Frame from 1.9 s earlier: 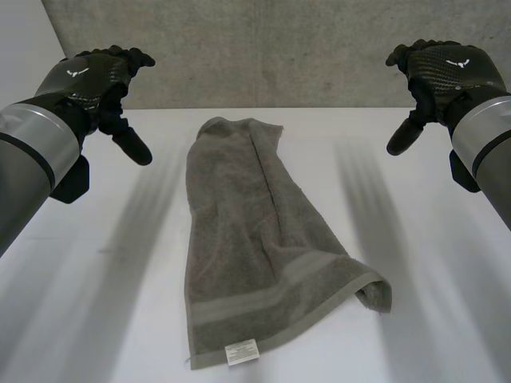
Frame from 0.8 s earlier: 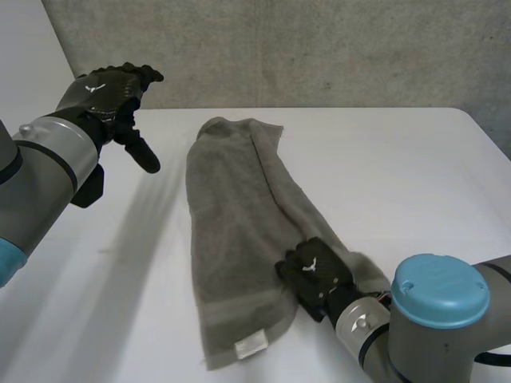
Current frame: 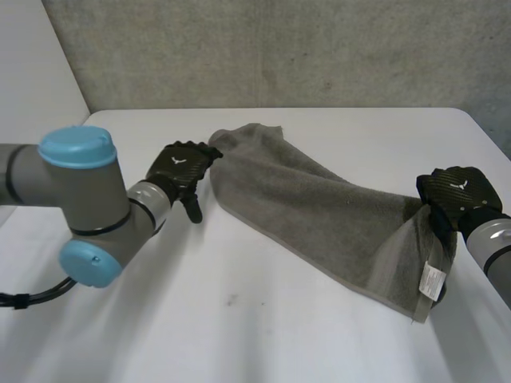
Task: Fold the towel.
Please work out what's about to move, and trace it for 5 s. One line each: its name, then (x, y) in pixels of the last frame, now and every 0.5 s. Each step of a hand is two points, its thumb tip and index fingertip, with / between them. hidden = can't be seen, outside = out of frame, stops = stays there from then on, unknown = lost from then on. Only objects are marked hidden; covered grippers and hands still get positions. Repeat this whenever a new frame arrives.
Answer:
grey towel: (337, 219) (336, 223) (336, 223) (336, 223) (339, 220) (312, 217) (295, 226) (297, 235) stops
left robot hand: (196, 219)/(221, 156) (214, 214)/(242, 165) (222, 206)/(247, 168) (229, 199)/(251, 170) (229, 196)/(246, 174) (189, 191)/(202, 176) (187, 209)/(198, 200) (199, 214)/(210, 205) (195, 223)/(204, 212) (194, 225)/(204, 214) (196, 231)/(208, 218)
right robot hand: (438, 230)/(423, 201) (430, 234)/(418, 209) (429, 237)/(416, 212) (430, 237)/(416, 212) (434, 229)/(420, 204) (433, 190)/(418, 169) (414, 180)/(401, 165) (396, 211)/(385, 160) (378, 280)/(357, 235) (368, 273)/(349, 237) (373, 251)/(356, 230)

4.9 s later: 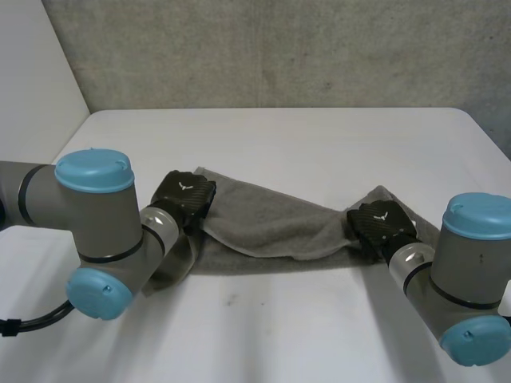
grey towel: (296, 233) (297, 232) (300, 231) (317, 223) (317, 219) (274, 181) (258, 167) (259, 57) (255, 187) (255, 191) (261, 195)
left robot hand: (194, 228)/(204, 217) (204, 241)/(220, 219) (218, 232)/(231, 204) (202, 237)/(210, 212) (170, 244)/(178, 223) (69, 137)/(84, 109) (105, 78)/(117, 57) (110, 57)/(123, 38) (157, 233)/(168, 219) (173, 236)/(185, 217) (162, 239)/(174, 218)
right robot hand: (370, 255)/(352, 235) (389, 233)/(374, 207) (412, 211)/(397, 185) (466, 174)/(452, 151) (481, 156)/(469, 135) outside (437, 56)/(423, 34) (431, 35)/(420, 14) (410, 214)/(397, 199) (424, 218)/(409, 203) (439, 223)/(424, 209)

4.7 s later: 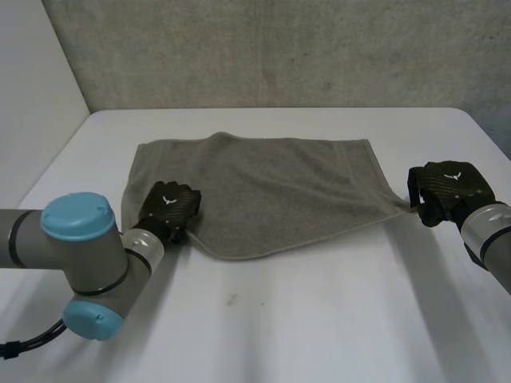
grey towel: (255, 193) (265, 196) (276, 199) (274, 202) (272, 205) (271, 207) (270, 210) (272, 213) (284, 218) (295, 223) (294, 225)
left robot hand: (180, 237)/(192, 217) (150, 241)/(161, 219) (120, 244)/(130, 221) (127, 220)/(137, 200) (134, 195)/(143, 178) (136, 193)/(146, 164) (134, 206)/(145, 153) (133, 218)/(145, 145) (134, 223)/(145, 150) (135, 227)/(146, 154) (137, 230)/(149, 156)
right robot hand: (429, 220)/(414, 205) (446, 225)/(431, 211) (463, 230)/(447, 218) (438, 203)/(425, 190) (413, 176)/(403, 161) (409, 187)/(399, 167) (420, 223)/(407, 195) (412, 250)/(397, 216) (331, 241)/(311, 208) (250, 233)/(226, 201) (310, 236)/(291, 208)

